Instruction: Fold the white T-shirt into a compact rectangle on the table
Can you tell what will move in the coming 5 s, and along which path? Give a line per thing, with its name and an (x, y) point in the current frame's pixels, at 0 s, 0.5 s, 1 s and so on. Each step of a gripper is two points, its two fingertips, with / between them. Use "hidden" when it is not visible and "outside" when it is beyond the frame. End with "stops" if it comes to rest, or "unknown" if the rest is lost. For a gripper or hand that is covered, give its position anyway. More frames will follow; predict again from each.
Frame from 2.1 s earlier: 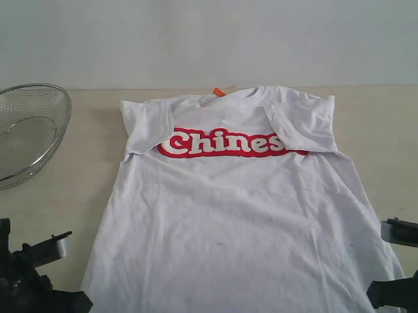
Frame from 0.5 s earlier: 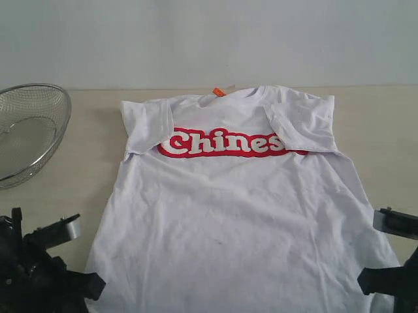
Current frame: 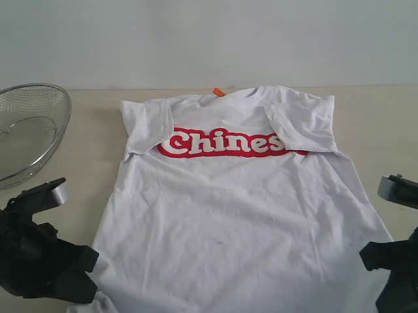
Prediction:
white T-shirt: (237, 212) (237, 212) (237, 212) (237, 212) (237, 212) (237, 212) (240, 208) (243, 201) stops
robot's left gripper: (92, 297)/(94, 296) (81, 300)/(84, 300) outside outside outside outside (116, 292)/(119, 292) (131, 205)/(133, 205) (125, 205)/(127, 205) (126, 215)/(128, 215) (126, 217)/(128, 217)
robot's right gripper: outside (378, 305)/(378, 305) (377, 302)/(377, 302) (376, 296)/(377, 296) (376, 293)/(376, 293) (375, 290)/(375, 290) (362, 264)/(362, 264) (351, 190)/(351, 190) (332, 203)/(362, 210) (290, 255)/(323, 252) (293, 263)/(326, 258)

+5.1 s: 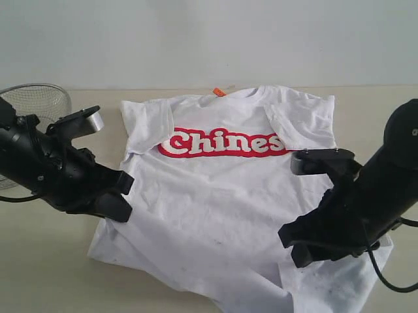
robot's right gripper: (290, 262)/(323, 257) (284, 265)/(315, 255) (283, 277)/(314, 266) (299, 283)/(302, 282) (298, 280)/(299, 279) (295, 252)/(296, 252) (268, 275)/(308, 263) (254, 287)/(293, 271) (264, 283)/(292, 272) (270, 284)/(303, 273) (282, 281)/(297, 276)

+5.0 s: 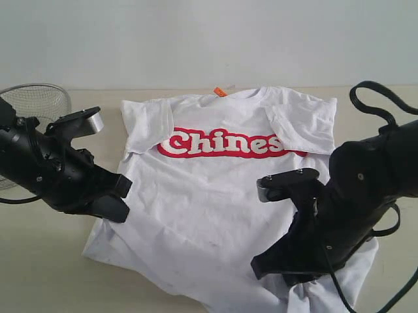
robot's right gripper: (282, 281)/(297, 276) (296, 266)/(297, 266) (311, 254)/(312, 254) (302, 266)/(331, 255) (284, 262)/(322, 246) (279, 273)/(315, 260) (284, 278)/(317, 265) (286, 287)/(319, 274) (300, 283)/(306, 281) (308, 273)/(310, 272) (312, 252)/(312, 252)

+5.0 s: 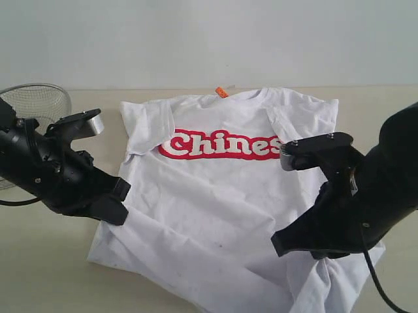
white T-shirt: (238, 199) (238, 199) (237, 198) (236, 197) (235, 186) (234, 172) (234, 157) (235, 145) (235, 138) (233, 135) (233, 138)
robot's left gripper: (122, 219)/(124, 220) (121, 220)/(124, 220) (121, 221)/(123, 221) (120, 222)/(123, 222) (124, 203)/(126, 203) (125, 169)/(127, 170) (126, 118)/(128, 119) (128, 92)/(130, 92) (123, 67)/(125, 67) (132, 69)/(135, 69) (117, 73)/(150, 74)
robot's right gripper: (312, 252)/(312, 252) (312, 248)/(313, 248) (317, 238)/(317, 238) (309, 231)/(309, 231) (329, 175)/(329, 175) (348, 132)/(348, 132) (340, 91)/(340, 91) (325, 64)/(326, 64) (328, 47)/(328, 47) (320, 58)/(321, 58) (303, 69)/(349, 70)

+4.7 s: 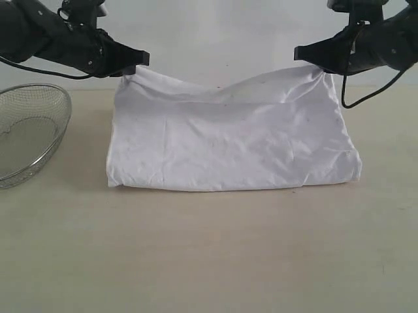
white T-shirt: (233, 135) (234, 141) (234, 142) (234, 143) (233, 143) (232, 148) (228, 164) (223, 175) stops
robot's left gripper: (131, 69)/(134, 69) (122, 83)/(147, 83) (121, 124)/(135, 124) (139, 172)/(154, 174) (137, 186)/(151, 188) (133, 191)/(147, 193) (118, 218)/(131, 220) (112, 240)/(126, 244) (117, 209)/(131, 212) (123, 222)/(126, 223) (121, 230)/(124, 231)
robot's right gripper: (321, 63)/(323, 64) (323, 89)/(360, 88) (316, 132)/(353, 132) (318, 163)/(354, 163) (334, 165)/(335, 165) (349, 194)/(350, 194) (365, 219)/(366, 219) (368, 195)/(368, 195) (319, 190)/(319, 190) (317, 193)/(317, 193) (324, 214)/(324, 214)

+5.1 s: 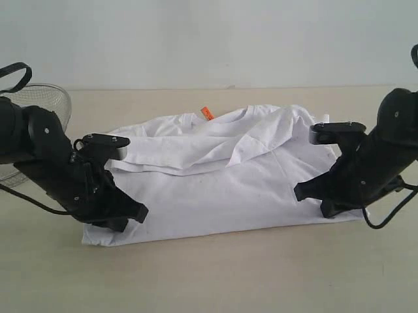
white T-shirt: (221, 177) (217, 183) (212, 190) (208, 196) (211, 197) (214, 199) stops
robot's left gripper: (121, 232)/(123, 233) (117, 236)/(119, 237) (106, 246)/(108, 246) (109, 245)/(112, 245) (112, 212)/(115, 213) (109, 204)/(112, 204) (98, 174)/(106, 178) (96, 153)/(107, 186) (108, 158)/(113, 191) (113, 165)/(115, 198) (109, 167)/(108, 198)
robot's right gripper: (325, 215)/(325, 215) (331, 223)/(331, 223) (349, 228)/(349, 228) (335, 211)/(335, 211) (345, 229)/(345, 229) (374, 245)/(375, 245) (342, 174)/(342, 174) (336, 174)/(337, 174) stops

